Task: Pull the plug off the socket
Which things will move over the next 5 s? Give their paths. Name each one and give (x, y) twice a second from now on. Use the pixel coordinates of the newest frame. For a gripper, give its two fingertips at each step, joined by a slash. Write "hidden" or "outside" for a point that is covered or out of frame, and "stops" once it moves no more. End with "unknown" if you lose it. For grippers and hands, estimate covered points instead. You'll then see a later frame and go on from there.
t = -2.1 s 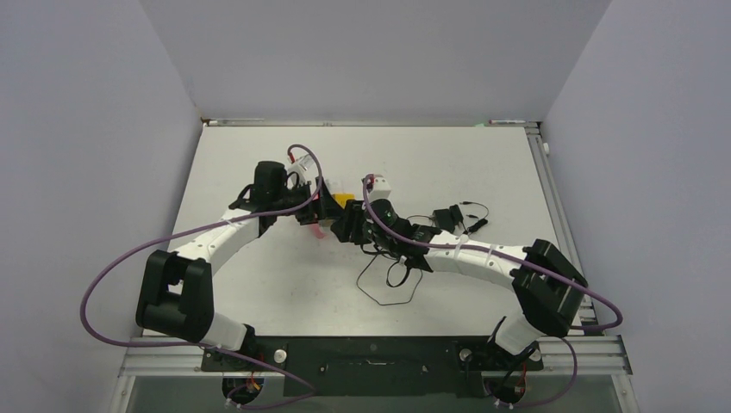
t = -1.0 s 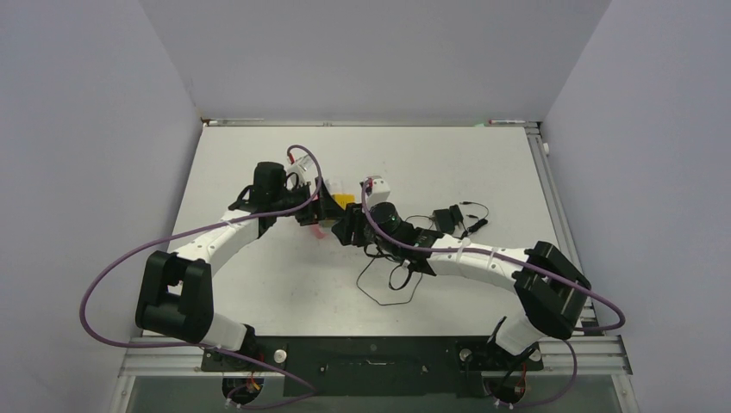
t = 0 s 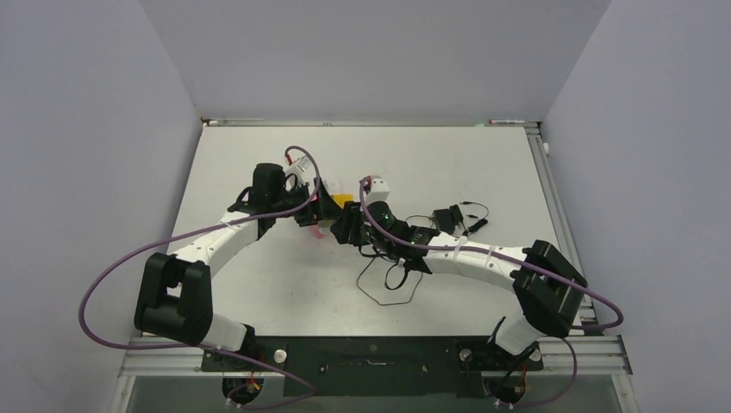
yellow cube socket: (340, 205) (339, 205) (336, 203) (331, 200) (317, 191) (315, 195) (320, 199) (325, 203) (332, 206) (349, 213) (365, 238)
white plug: (333, 188) (333, 187) (328, 184) (320, 181) (307, 173) (306, 177) (312, 181) (319, 185) (329, 186) (346, 190) (368, 217)
light blue plug: hidden hidden hidden (332, 221) (394, 194) hidden hidden hidden (418, 229) stops
robot's left gripper: (332, 219)/(346, 215) (330, 216)/(344, 212) (329, 216)/(343, 212) (321, 211)/(336, 206) (305, 201)/(321, 197) (305, 206)/(322, 202) (309, 210)/(326, 206) (313, 214)/(331, 212) (319, 214)/(336, 214) (339, 213)/(353, 227) (350, 231)/(363, 250)
robot's right gripper: (333, 227)/(344, 226) (327, 226)/(340, 227) (327, 227)/(339, 227) (326, 226)/(339, 225) (390, 196)/(403, 196) (411, 216)/(424, 216) (412, 224)/(424, 224) (413, 226)/(425, 227) (409, 225)/(428, 226) (403, 188)/(429, 189) (366, 207)/(388, 203)

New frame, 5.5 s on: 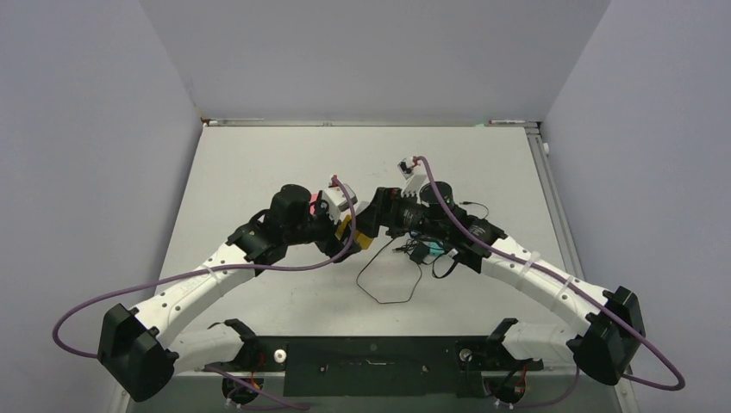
robot's right gripper: (350, 223)/(371, 219) (352, 217)/(367, 216) (356, 212)/(366, 213) (353, 214)/(365, 214) (349, 211)/(363, 210) (352, 206)/(364, 206) (354, 209)/(365, 209) (348, 214)/(360, 213) (343, 213)/(357, 211) (345, 208)/(359, 207) (351, 210)/(361, 210)

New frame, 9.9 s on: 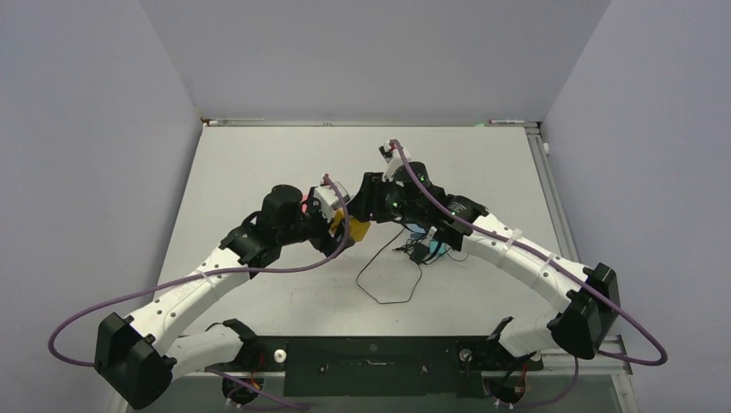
robot's right gripper: (348, 208)/(359, 206) (347, 206)/(357, 206) (341, 207)/(350, 207) (332, 206)/(342, 203) (332, 205)/(343, 202) (340, 200)/(350, 199) (346, 199)/(355, 200) stops

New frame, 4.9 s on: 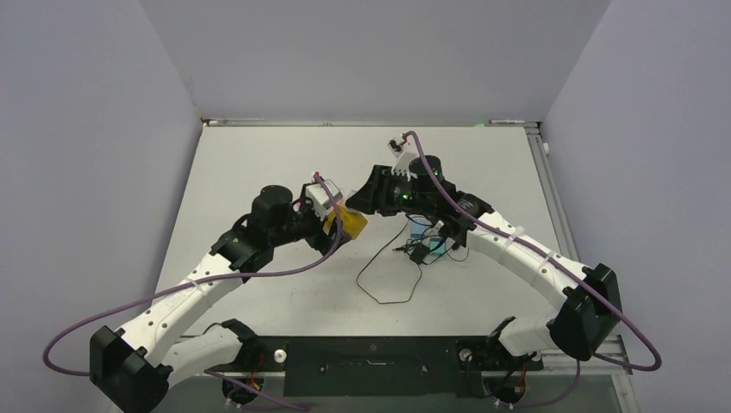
yellow cube socket: (351, 222) (351, 227) (355, 224) (357, 224) (360, 228) (360, 230) (363, 225) (361, 224) (360, 225) (353, 229) (333, 216)
white plug: (354, 201) (354, 205) (361, 201) (362, 202) (364, 206) (366, 209) (370, 203) (369, 202) (370, 201) (388, 196) (432, 201)
robot's left gripper: (336, 217)/(351, 236) (336, 222)/(351, 241) (340, 217)/(355, 236) (342, 217)/(356, 236) (344, 221)/(359, 241) (344, 224)/(359, 245) (348, 218)/(361, 238) (346, 218)/(360, 236) (347, 223)/(360, 241) (345, 231)/(358, 250) (313, 211)/(334, 221)
robot's right gripper: (349, 202)/(358, 202) (349, 207)/(358, 206) (356, 203)/(365, 203) (356, 203)/(366, 203) (360, 207)/(368, 207) (361, 211)/(369, 211) (367, 206)/(375, 206) (364, 203)/(373, 202) (365, 202)/(375, 202) (381, 198)/(391, 198) (434, 190)/(445, 192)

